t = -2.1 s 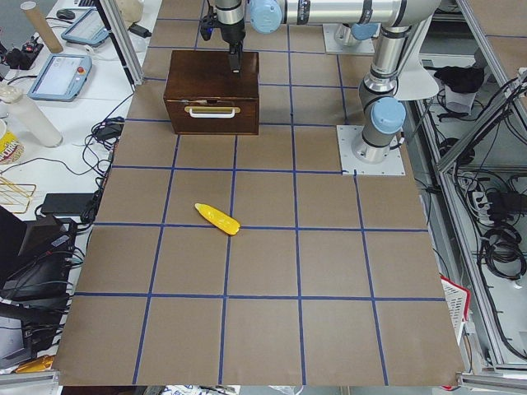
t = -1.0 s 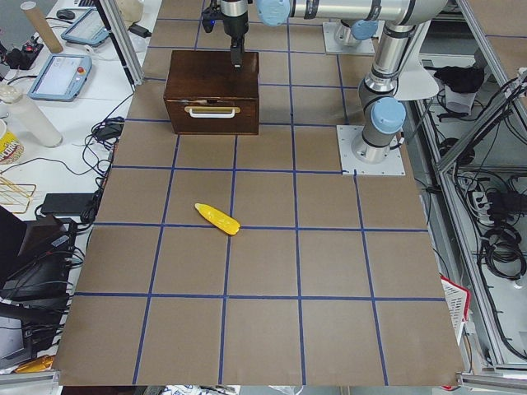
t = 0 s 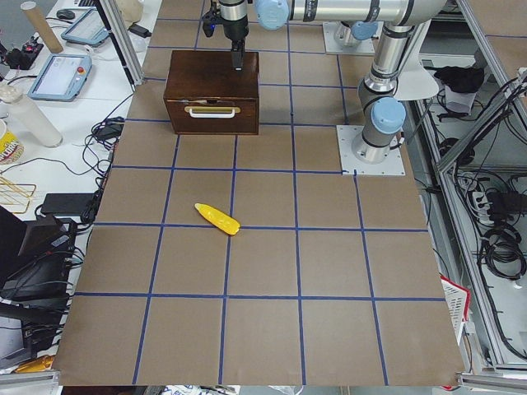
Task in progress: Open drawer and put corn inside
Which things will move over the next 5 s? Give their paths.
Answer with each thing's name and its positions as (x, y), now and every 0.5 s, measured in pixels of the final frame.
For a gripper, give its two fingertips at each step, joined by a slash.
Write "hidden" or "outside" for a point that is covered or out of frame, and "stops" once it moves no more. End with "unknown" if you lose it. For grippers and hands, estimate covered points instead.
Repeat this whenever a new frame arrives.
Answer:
robot's left gripper: (240, 75)/(242, 58) (240, 74)/(241, 57) (241, 73)/(243, 57) (242, 74)/(244, 57) (242, 74)/(244, 57) (242, 74)/(244, 58) (242, 74)/(244, 57) (239, 77)/(240, 60) (230, 105)/(231, 84) (215, 126)/(219, 105) (208, 132)/(213, 111)

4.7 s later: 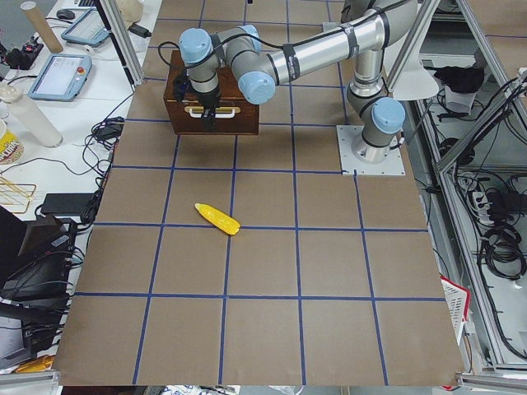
robot's left gripper: (212, 130)/(217, 109) (207, 133)/(212, 111) (205, 133)/(210, 111) (204, 135)/(209, 113) (204, 134)/(209, 112) (204, 135)/(209, 114) (205, 136)/(210, 115) (205, 136)/(210, 115) (204, 137)/(210, 116) stops

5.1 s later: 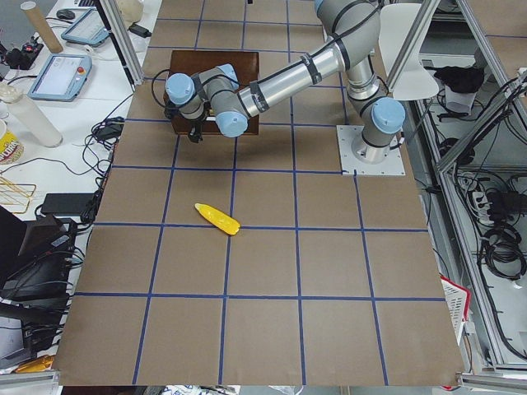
wooden drawer with white handle: (212, 114) (212, 116) (212, 118) (212, 119) (213, 121) (213, 122) (213, 123) (213, 125) stops
robot's left gripper: (201, 139)/(208, 118) (199, 141)/(206, 120) (199, 145)/(206, 124) (199, 149)/(206, 128) (199, 154)/(207, 133) (199, 155)/(208, 134) (198, 157)/(208, 137) (198, 161)/(208, 140) (199, 164)/(209, 144) stops

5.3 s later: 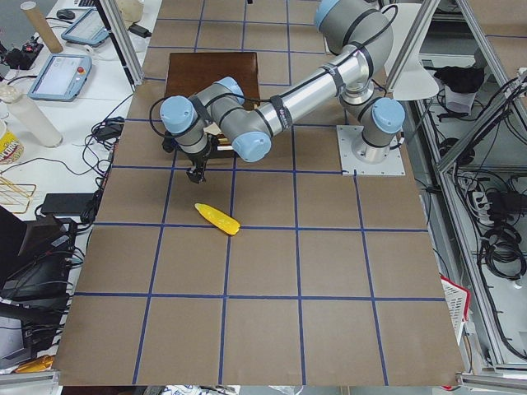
yellow corn cob: (218, 219) (218, 219) (218, 219) (218, 220) (218, 221) (216, 215) (213, 208) (210, 195) (209, 176) (208, 157) (208, 137)
robot's left gripper: (204, 179)/(215, 157) (208, 204)/(223, 183) (211, 222)/(228, 203) (212, 229)/(229, 211) (215, 230)/(229, 216) (218, 229)/(225, 221) (212, 221)/(220, 213) (213, 204)/(219, 198) (213, 185)/(218, 179) (213, 161)/(216, 156) (216, 145)/(219, 139)

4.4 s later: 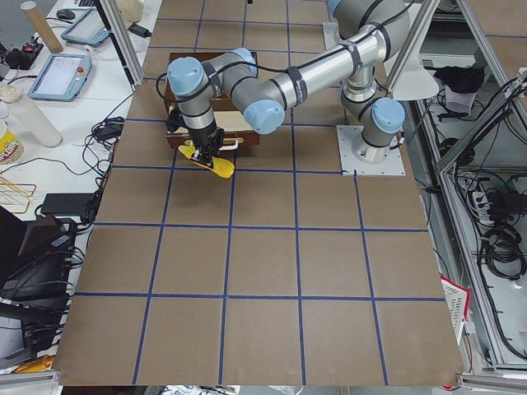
yellow corn cob: (207, 161) (208, 142) (208, 122) (209, 118) (211, 118) (211, 120) (211, 122) (210, 125) stops
robot's left gripper: (212, 167)/(216, 162) (215, 149)/(218, 143) (216, 129)/(217, 123) (217, 115)/(218, 109) (220, 119)/(220, 113) (220, 123)/(220, 118) (218, 126)/(218, 121) (215, 128)/(215, 119) (209, 121)/(210, 101) (210, 100)/(213, 82) (223, 73)/(228, 57)

